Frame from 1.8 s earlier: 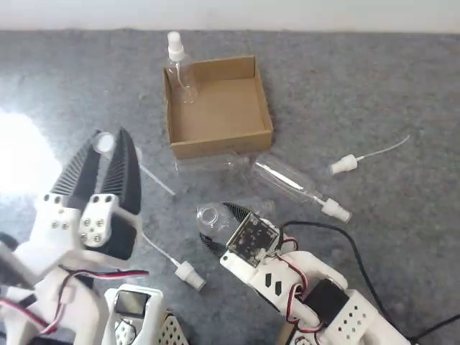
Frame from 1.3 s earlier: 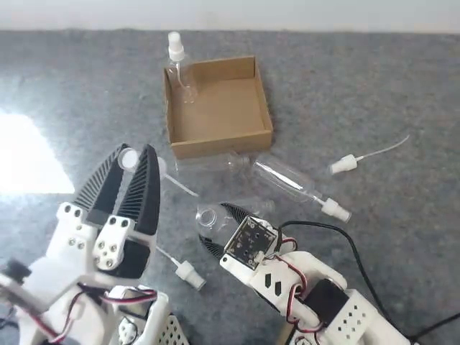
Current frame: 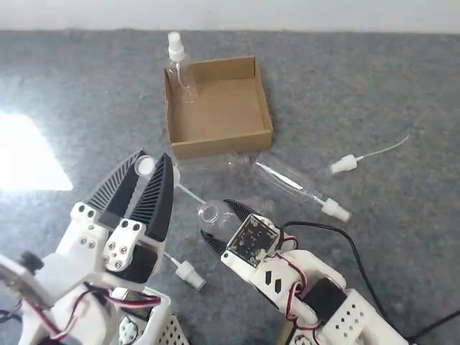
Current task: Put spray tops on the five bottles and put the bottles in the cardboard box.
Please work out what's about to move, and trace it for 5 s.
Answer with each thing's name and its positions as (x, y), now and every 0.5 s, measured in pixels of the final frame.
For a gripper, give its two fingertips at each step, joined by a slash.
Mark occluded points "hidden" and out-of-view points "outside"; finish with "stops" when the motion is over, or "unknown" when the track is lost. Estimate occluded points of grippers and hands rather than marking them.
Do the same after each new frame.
white spray top with tube: (167, 175) (164, 178) (174, 181) (197, 188) (208, 191) (211, 193) (213, 202) (214, 202) (215, 207) stops
clear plastic bottle: (223, 221) (223, 221) (224, 221) (224, 220) (230, 217) (232, 215) (233, 214) (234, 212) (233, 214) stops
left gripper: (142, 149)/(165, 152) (139, 152)/(162, 155) (153, 155)/(175, 159) (186, 159)/(206, 164) (200, 162)/(218, 167) (204, 165)/(222, 170) (215, 170)/(227, 174) (219, 172)/(229, 176) (221, 172)/(254, 190) (206, 165)/(249, 185) (189, 162)/(235, 180)
right gripper: (201, 229)/(224, 200) (201, 229)/(224, 200) (201, 229)/(224, 200) (202, 228)/(224, 199) (208, 225)/(230, 195) (211, 223)/(232, 193) (212, 222)/(233, 192) (214, 220)/(236, 190) (213, 222)/(234, 193) stops

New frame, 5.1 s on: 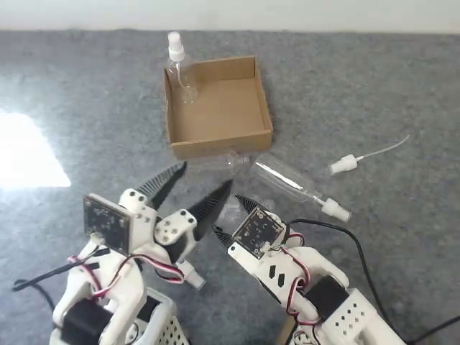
white spray top with tube: (214, 208) (213, 207) (216, 206) (216, 206) (216, 206) (216, 206) (217, 203) (220, 196) (224, 187) (212, 164) (196, 125)
clear plastic bottle: (233, 216) (232, 216) (233, 217) (233, 217) (233, 217) (233, 216) (233, 214) (234, 208) (236, 199) (225, 179) (209, 144)
left gripper: (186, 161)/(232, 180) (179, 150)/(224, 163) (198, 154)/(241, 171) (192, 154)/(236, 171) (136, 146)/(184, 151) (114, 156)/(160, 155) (116, 171)/(152, 168) (118, 174)/(139, 170) (119, 174)/(134, 170) stops
right gripper: (211, 224)/(234, 195) (211, 222)/(234, 195) (212, 224)/(235, 195) (212, 225)/(236, 196) (212, 224)/(236, 196) (212, 224)/(236, 196) (211, 221)/(236, 193) (210, 213)/(236, 184) (209, 200)/(236, 170) (198, 181)/(227, 151) (187, 149)/(219, 121)

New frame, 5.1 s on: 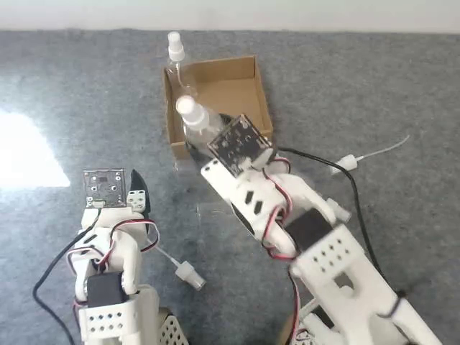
white spray top with tube: (194, 116) (179, 103) (182, 68) (185, 71) (187, 73) (185, 83) (180, 83) (183, 81) stops
clear plastic bottle: (206, 135) (192, 123) (188, 95) (190, 96) (191, 98) (189, 107) (185, 107) (188, 106) stops
left gripper: (119, 173)/(134, 169) (97, 175)/(109, 170) stops
right gripper: (185, 141)/(218, 114) (173, 129)/(201, 100) (167, 94)/(196, 78) (169, 95)/(199, 80) (172, 95)/(201, 83) (173, 106)/(201, 93) (167, 103)/(195, 91) (169, 102)/(198, 91) (171, 106)/(202, 93) stops

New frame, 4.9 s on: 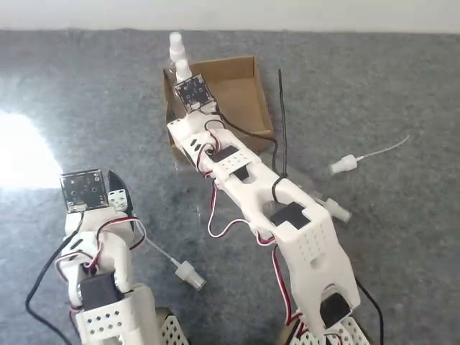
clear plastic bottle: (234, 213) (234, 213) (234, 213) (234, 213) (234, 213) (234, 213) (234, 213) (234, 215) (234, 218) (234, 221) (236, 223)
right gripper: (170, 110)/(205, 93) (168, 106)/(206, 91) (176, 113)/(213, 98) (190, 122)/(228, 107) (216, 154)/(253, 142) (231, 187)/(267, 179) (219, 203)/(255, 196) (217, 209)/(252, 202) (218, 214)/(253, 205) (219, 219)/(254, 208) (221, 224)/(256, 211)

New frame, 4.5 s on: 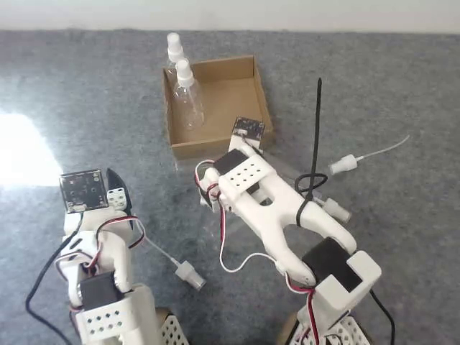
clear plastic bottle: (234, 221) (236, 223) (238, 226) (240, 225) (245, 220) (249, 219) (252, 218) (255, 217) (256, 216) stops
right gripper: (219, 219)/(254, 208) (221, 224)/(256, 211) (222, 229)/(257, 214) (226, 234)/(261, 215) (233, 242)/(267, 214) (241, 242)/(275, 214) (249, 241)/(284, 213) (255, 240)/(290, 213) (253, 239)/(285, 216) (252, 239)/(280, 218) (247, 241)/(272, 222)

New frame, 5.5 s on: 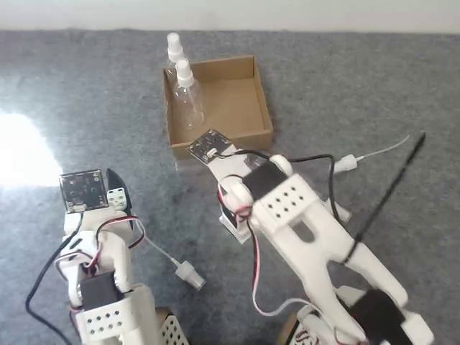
clear plastic bottle: (263, 207) (272, 202) (281, 194) (291, 186) (305, 182) (319, 177) (335, 172) (342, 170) stops
white spray top with tube: (180, 266) (180, 266) (180, 266) (180, 266) (180, 266) (180, 266) (180, 266) (180, 266) (180, 265) (183, 262) (187, 257)
left gripper: (96, 173)/(108, 168) (96, 173)/(108, 168) (101, 178)/(113, 174) (106, 183)/(119, 180) (123, 191)/(134, 192) (141, 199)/(150, 204) (153, 221)/(160, 233) (162, 242)/(164, 264) (181, 258)/(176, 284) (184, 259)/(180, 278) (186, 255)/(183, 270)
right gripper: (255, 234)/(282, 214) (262, 224)/(289, 205) (271, 211)/(300, 196) (280, 198)/(311, 186) (293, 192)/(324, 183) (305, 185)/(338, 180) (319, 178)/(352, 177) (326, 175)/(359, 175) stops

